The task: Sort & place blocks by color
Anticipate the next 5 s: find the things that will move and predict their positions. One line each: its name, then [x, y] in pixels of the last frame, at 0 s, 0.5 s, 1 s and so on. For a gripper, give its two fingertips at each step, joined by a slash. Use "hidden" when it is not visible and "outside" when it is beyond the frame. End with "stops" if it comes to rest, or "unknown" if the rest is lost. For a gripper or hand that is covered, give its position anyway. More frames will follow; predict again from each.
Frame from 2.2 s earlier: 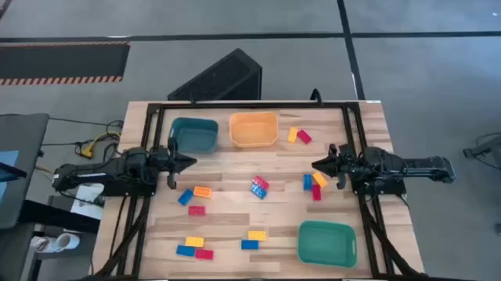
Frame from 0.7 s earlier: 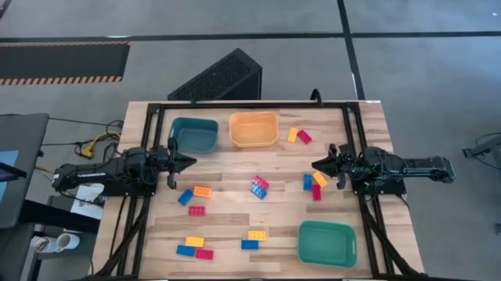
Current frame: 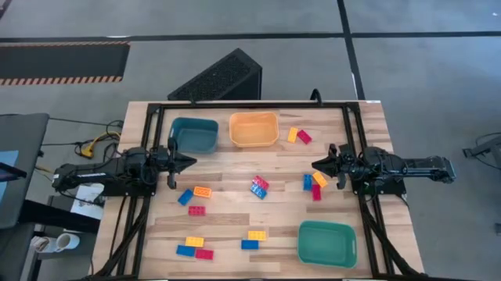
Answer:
robot's right gripper: [312, 167]/[311, 164] [312, 167]/[311, 164] [312, 167]/[311, 164] [312, 167]/[311, 164] [312, 167]/[311, 164] [312, 167]/[311, 164] [312, 167]/[311, 164] [312, 166]/[311, 163] [315, 154]/[315, 152] [313, 152]/[315, 148] [307, 169]/[309, 160]

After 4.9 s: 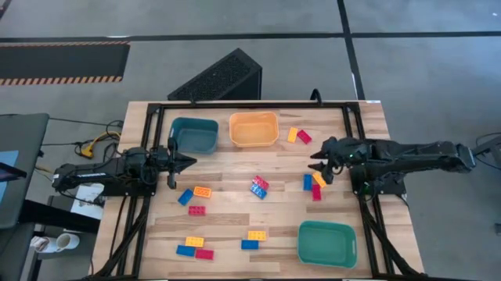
blue building block: [308, 182] [308, 182] [308, 182] hidden hidden [307, 192] [315, 225] [312, 243] [311, 250] stops
robot's right gripper: [307, 167]/[310, 158] [307, 183]/[309, 172] [305, 189]/[306, 172] [304, 191]/[305, 173] [304, 188]/[306, 175] [305, 201]/[304, 187] [314, 238]/[312, 222] [313, 253]/[312, 234] [306, 249]/[302, 227] [298, 239]/[293, 216] [300, 203]/[296, 183]

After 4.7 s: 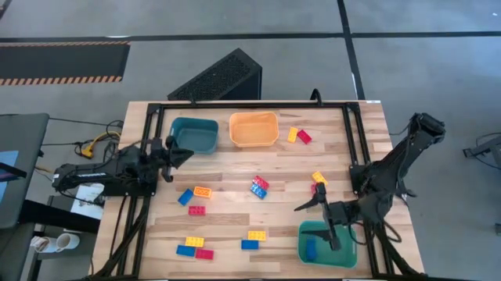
yellow building block: [203, 192] [203, 192] [203, 192] [203, 192] [203, 192] [203, 192] [203, 192] [206, 189] [227, 158] [247, 133] [252, 136]
robot's left gripper: [193, 152]/[193, 152] [197, 158]/[197, 158] [211, 166]/[212, 169] [214, 167]/[215, 177] [212, 177]/[213, 188] [212, 185]/[213, 195] [205, 188]/[206, 198] [208, 185]/[208, 190] [243, 149]/[244, 154] [247, 123]/[251, 130] [249, 113]/[255, 128]
robot's right gripper: [299, 230]/[295, 207] [298, 194]/[296, 175] [295, 189]/[294, 170] [293, 184]/[294, 165] [294, 187]/[294, 168] [296, 192]/[295, 173] stops

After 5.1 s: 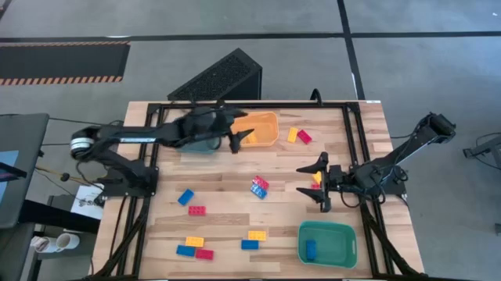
robot's left gripper: [248, 116]/[253, 129] [239, 166]/[240, 177] [227, 187]/[227, 197] [227, 186]/[227, 195] [227, 190]/[227, 199] stops
robot's right gripper: [296, 188]/[297, 170] [296, 188]/[296, 170] [296, 187]/[296, 170] [294, 182]/[296, 166] [293, 178]/[295, 162] stops

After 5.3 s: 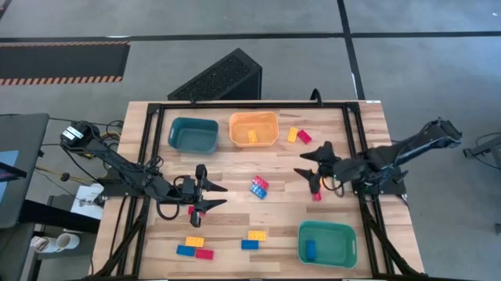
red building block: [316, 192] [316, 192] [316, 192] hidden hidden hidden [283, 183] [262, 182] [261, 189] [255, 183] [218, 147]
robot's left gripper: [227, 191]/[227, 200] [227, 191]/[227, 200] [227, 191]/[227, 200] [227, 191]/[227, 200] [228, 191]/[227, 200] [227, 191]/[227, 200] [229, 184]/[229, 194] [250, 172]/[251, 187] [266, 178]/[265, 191] [258, 177]/[258, 182] [199, 130]/[203, 134]
robot's right gripper: [294, 169]/[301, 155] [319, 173]/[329, 162] [316, 189]/[328, 180] [311, 201]/[322, 192] [310, 200]/[319, 193] [310, 197]/[315, 194] [276, 189]/[278, 184] [260, 194]/[261, 187] [261, 199]/[261, 192] [263, 204]/[263, 190] [265, 203]/[265, 188]

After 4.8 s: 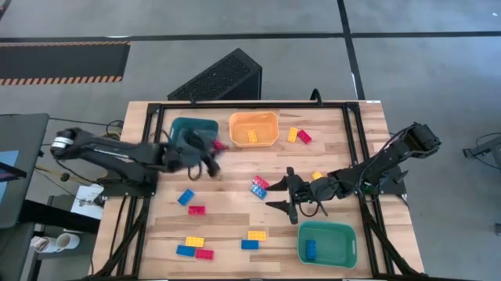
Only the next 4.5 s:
red building block: [218, 147] hidden [201, 128] [197, 131] [194, 137] stops
robot's left gripper: [218, 141]/[222, 145] [193, 126]/[197, 129] [201, 126]/[205, 129] [197, 129]/[204, 133] [204, 119]/[210, 125] [207, 151]/[208, 155] [214, 168]/[215, 173] [217, 173]/[218, 178] stops
robot's right gripper: [265, 203]/[266, 189] [265, 203]/[265, 189] [265, 203]/[266, 189] [266, 204]/[266, 190] [266, 203]/[267, 189] [264, 194]/[267, 180] [263, 180]/[268, 170] [262, 176]/[265, 168] [268, 180]/[272, 171] [276, 157]/[282, 147]

